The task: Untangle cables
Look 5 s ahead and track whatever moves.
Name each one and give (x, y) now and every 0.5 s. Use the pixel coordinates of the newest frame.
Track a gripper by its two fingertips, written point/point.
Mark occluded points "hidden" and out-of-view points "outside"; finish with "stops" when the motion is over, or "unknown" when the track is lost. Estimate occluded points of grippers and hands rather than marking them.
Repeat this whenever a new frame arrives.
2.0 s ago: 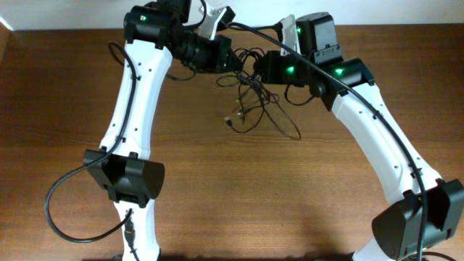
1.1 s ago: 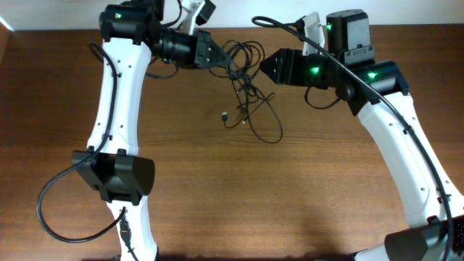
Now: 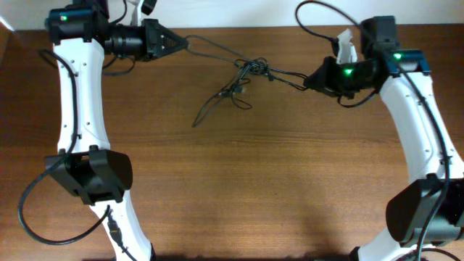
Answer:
tangled black cables: (242, 75) (235, 99) (228, 123) (225, 136) (229, 141) (245, 117) (260, 92) (261, 82) (255, 77) (264, 87) (267, 86)
robot's left gripper: (184, 43)/(184, 43) (183, 60)/(183, 60) (211, 83)/(242, 94) (224, 91)/(235, 97) (227, 129)/(234, 134) (250, 126)/(250, 127) (263, 77)/(263, 77) (225, 48)/(225, 48) (245, 55)/(245, 55) (269, 70)/(269, 70) (273, 71)/(273, 71)
robot's right gripper: (309, 84)/(309, 84) (352, 91)/(352, 91) (347, 88)/(356, 93) (347, 88)/(356, 94) (347, 89)/(356, 95) (343, 90)/(352, 96) (284, 75)/(292, 78) (332, 87)/(333, 87) (300, 68)/(318, 65) (283, 64)/(295, 63) (275, 66)/(277, 67)

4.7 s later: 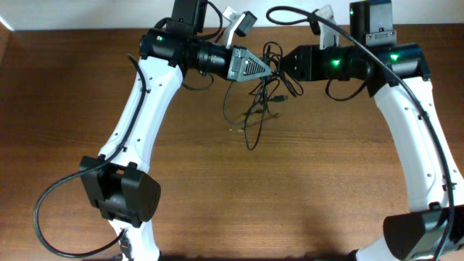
tangled black cables: (267, 88) (267, 84) (338, 107) (310, 113) (261, 116) (235, 127) (226, 130) (226, 134) (227, 140) (242, 122) (260, 100)
robot's left gripper: (269, 70)/(269, 70) (270, 69)/(270, 69) (259, 63)/(259, 63) (235, 57)/(235, 57) (234, 69)/(237, 70) (230, 108)/(233, 109) (218, 110)/(227, 114) (218, 118)/(222, 120) (220, 128)/(220, 128) (249, 81)/(249, 81) (254, 74)/(254, 74)
robot's right gripper: (279, 64)/(290, 64) (288, 66)/(288, 66) (368, 72)/(368, 72) (341, 80)/(341, 80) (314, 90)/(352, 95) (333, 85)/(372, 94) (333, 85)/(372, 94) (333, 85)/(372, 94) (333, 87)/(372, 96) (289, 68)/(316, 73) (257, 76)/(278, 76)

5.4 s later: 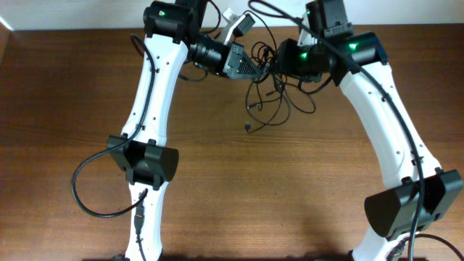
tangled black cables: (273, 83) (220, 71) (168, 59) (204, 102) (223, 128) (218, 130) (223, 126) (231, 120) (247, 81) (247, 70) (247, 58)
robot's left gripper: (259, 74)/(259, 74) (252, 41)/(252, 41) (162, 17)/(162, 17) (225, 62)/(225, 62) (194, 87)/(227, 95) (220, 110)/(246, 114) (222, 120)/(241, 125) (247, 114)/(247, 114) (257, 44)/(257, 44) (254, 17)/(254, 17) (254, 17)/(254, 17)
robot's right gripper: (274, 61)/(287, 66) (276, 66)/(283, 71) (327, 95)/(332, 98) (298, 65)/(316, 70) (302, 69)/(324, 75) (305, 72)/(330, 78) (308, 74)/(334, 81) (308, 75)/(334, 80) (282, 51)/(300, 57) (266, 45)/(283, 55) (241, 55)/(255, 65)

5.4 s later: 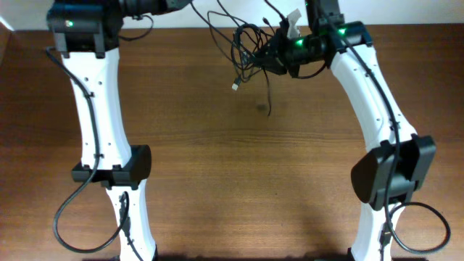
tangled black cables: (246, 49) (250, 70) (253, 119) (254, 129) (254, 129) (253, 130) (253, 131) (258, 128) (267, 97) (261, 85) (239, 88)
robot's left gripper: outside (184, 3)/(184, 3) (222, 96)/(225, 96) (220, 101)/(237, 107) (231, 112)/(245, 119) (231, 122)/(244, 127) (226, 118)/(237, 122) (238, 125)/(238, 125) (258, 72)/(258, 72) (213, 3)/(213, 3) (161, 7)/(161, 7)
robot's right gripper: (252, 60)/(255, 64) (261, 79)/(261, 79) (279, 104)/(298, 109) (295, 97)/(317, 104) (296, 96)/(318, 103) (295, 96)/(319, 103) (296, 96)/(321, 103) (295, 95)/(320, 103) (263, 74)/(279, 81) (282, 74)/(282, 74) (316, 98)/(316, 98)

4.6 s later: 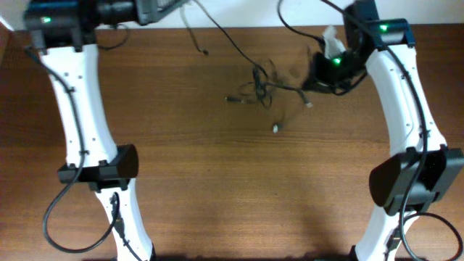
tangled black cables: (260, 82) (232, 92) (203, 104) (208, 111) (233, 119) (235, 119) (242, 119) (258, 76) (250, 71) (239, 71) (231, 73)
robot's left gripper: outside (150, 11)/(150, 11) (126, 22)/(126, 22) (258, 72)/(280, 84) (218, 81)/(236, 86) (243, 120)/(250, 123) (245, 124)/(252, 128) (272, 39)/(272, 39) (255, 22)/(255, 22) (256, 17)/(256, 17) (258, 19)/(258, 19)
robot's right gripper: (301, 86)/(301, 86) (329, 89)/(330, 89) (441, 93)/(442, 93) (429, 90)/(429, 90) (428, 89)/(430, 91) (428, 89)/(432, 92) (428, 90)/(432, 92) (374, 81)/(378, 82) (289, 40)/(305, 44) (256, 41)/(266, 49) (251, 29)/(260, 39)

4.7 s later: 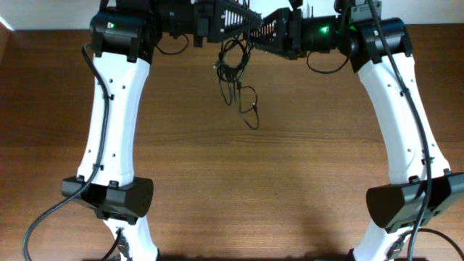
tangled black cables: (236, 70) (227, 75) (204, 79) (189, 83) (211, 85) (215, 83) (226, 86) (237, 112) (246, 129) (246, 109) (246, 89)
robot's left gripper: (257, 19)/(257, 19) (258, 19)/(258, 19) outside (198, 24)/(198, 24) (213, 28)/(213, 28) (214, 24)/(214, 24) (150, 29)/(150, 29) (157, 38)/(157, 38) (255, 66)/(255, 66) (241, 41)/(241, 41) (231, 16)/(231, 16)
robot's right gripper: (245, 35)/(255, 43) (235, 48)/(243, 55) (262, 80)/(262, 80) (243, 76)/(255, 78) (221, 70)/(238, 77) (217, 73)/(227, 78) (274, 79)/(274, 79) (359, 73)/(359, 73) (322, 86)/(324, 86) (261, 92)/(275, 97) (245, 108)/(247, 108)

